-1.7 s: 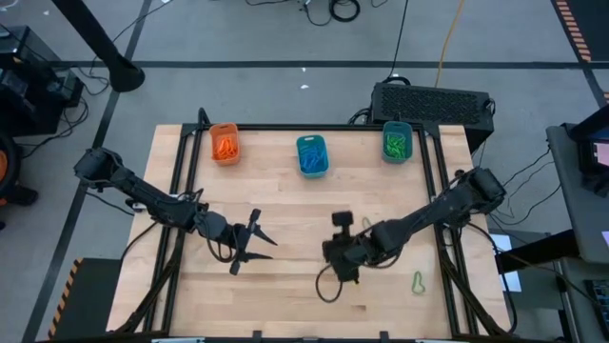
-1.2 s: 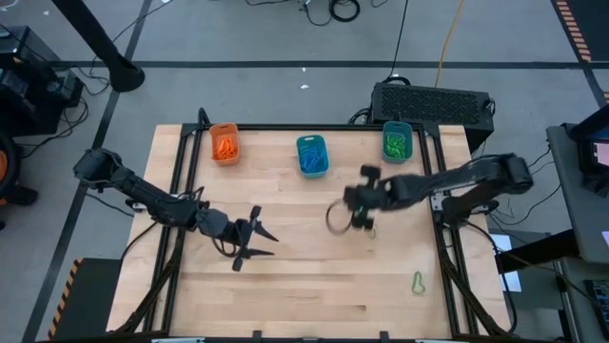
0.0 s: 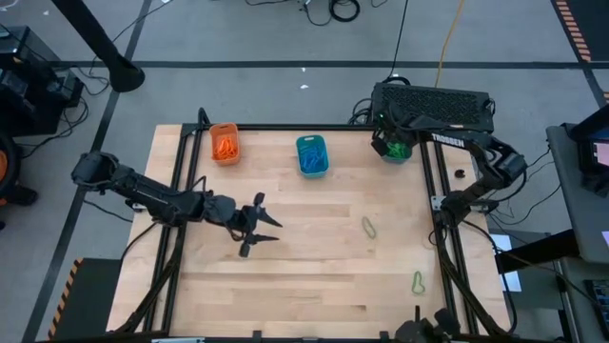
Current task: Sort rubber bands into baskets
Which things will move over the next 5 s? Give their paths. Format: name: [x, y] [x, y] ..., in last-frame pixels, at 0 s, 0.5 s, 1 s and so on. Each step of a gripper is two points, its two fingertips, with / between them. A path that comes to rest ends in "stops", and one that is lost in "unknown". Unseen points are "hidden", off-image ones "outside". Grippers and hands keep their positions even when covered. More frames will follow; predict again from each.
robot's right gripper: [392, 132]/[392, 132] [394, 134]/[399, 130] [383, 137]/[390, 132] [371, 187]/[375, 181] [398, 247]/[402, 239] [415, 278]/[420, 271] [419, 279]/[424, 273] [419, 280]/[422, 276] [405, 282]/[405, 282] [381, 235]/[381, 235] [382, 178]/[382, 178]

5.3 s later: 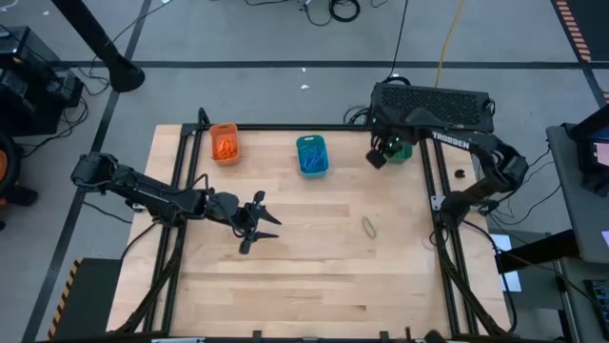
robot's left gripper: [282, 225]/[279, 237] [283, 216]/[281, 228] [283, 215]/[281, 227] [283, 215]/[281, 227] [283, 217]/[280, 229] [282, 222]/[279, 234] [282, 221]/[280, 233] [282, 221]/[279, 233] [282, 221]/[279, 233] [282, 222]/[278, 234] [281, 191]/[283, 202]
robot's right gripper: [384, 154]/[384, 154] [396, 134]/[396, 134] [395, 138]/[396, 137] [391, 136]/[399, 131] [373, 177]/[379, 170] [361, 217]/[367, 209] [363, 222]/[369, 215] [363, 225]/[363, 224] [357, 204]/[357, 204] [374, 158]/[374, 158] [389, 134]/[389, 134]

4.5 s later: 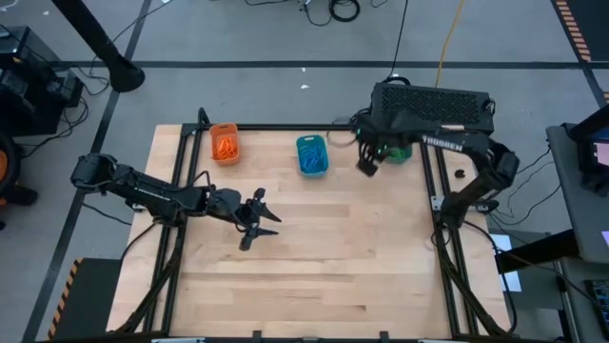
robot's left gripper: [282, 222]/[278, 234] [281, 191]/[283, 202] [276, 185]/[280, 196] [276, 185]/[280, 196] [275, 183]/[279, 194] [260, 176]/[264, 188] [246, 176]/[250, 188] [245, 175]/[249, 186] [239, 176]/[242, 185] [243, 182]/[244, 192] [238, 179]/[239, 188]
robot's right gripper: [374, 158]/[374, 158] [389, 134]/[389, 134] [394, 136]/[395, 135] [392, 137]/[399, 133] [385, 127]/[393, 122] [368, 140]/[374, 133] [366, 168]/[371, 160] [362, 189]/[364, 180] [365, 197]/[366, 189] [366, 204]/[366, 195] [372, 203]/[372, 194]

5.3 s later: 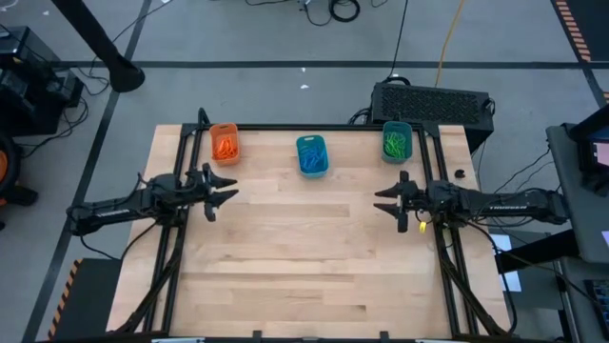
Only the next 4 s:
robot's left gripper: [238, 183]/[239, 192] [230, 165]/[235, 172] stops

